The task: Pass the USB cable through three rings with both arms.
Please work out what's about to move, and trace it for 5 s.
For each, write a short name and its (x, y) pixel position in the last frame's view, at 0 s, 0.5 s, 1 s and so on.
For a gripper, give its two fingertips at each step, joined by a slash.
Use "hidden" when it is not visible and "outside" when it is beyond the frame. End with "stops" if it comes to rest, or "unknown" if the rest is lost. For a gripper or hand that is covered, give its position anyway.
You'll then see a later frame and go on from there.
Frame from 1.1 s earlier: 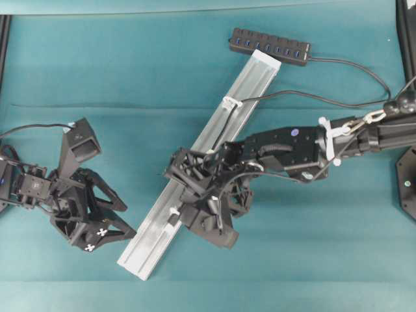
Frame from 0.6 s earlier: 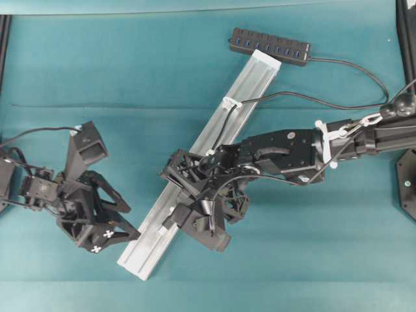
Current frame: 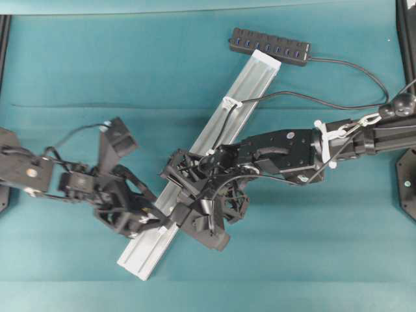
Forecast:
robot's left gripper: (155, 195)/(171, 220) (170, 209)/(185, 234) (169, 215)/(184, 241) (173, 222)/(175, 226) (172, 222)/(175, 226) (171, 222)/(173, 225) (166, 226)/(168, 230) (152, 231)/(154, 234) (138, 226)/(140, 229) (135, 226)/(137, 229) (124, 214)/(137, 239)
robot's right gripper: (182, 205)/(177, 202) (182, 204)/(177, 201) (182, 204)/(178, 201) (182, 204)/(178, 201) (182, 204)/(178, 201) (199, 213)/(169, 191) (201, 204)/(172, 180) (209, 191)/(184, 162) (207, 182)/(184, 151) (200, 182)/(184, 146) (195, 182)/(182, 144)

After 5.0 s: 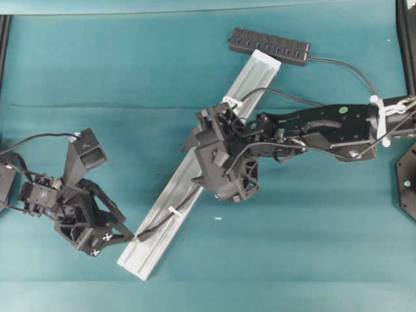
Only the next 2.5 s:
robot's left gripper: (125, 215)/(137, 238) (132, 199)/(141, 230) (121, 134)/(123, 170) (78, 98)/(75, 146) (71, 96)/(67, 145) (66, 94)/(61, 143)
robot's right gripper: (195, 182)/(182, 144) (205, 174)/(195, 133) (242, 135)/(243, 90) (306, 121)/(311, 75) (354, 126)/(356, 82) (389, 133)/(386, 88)

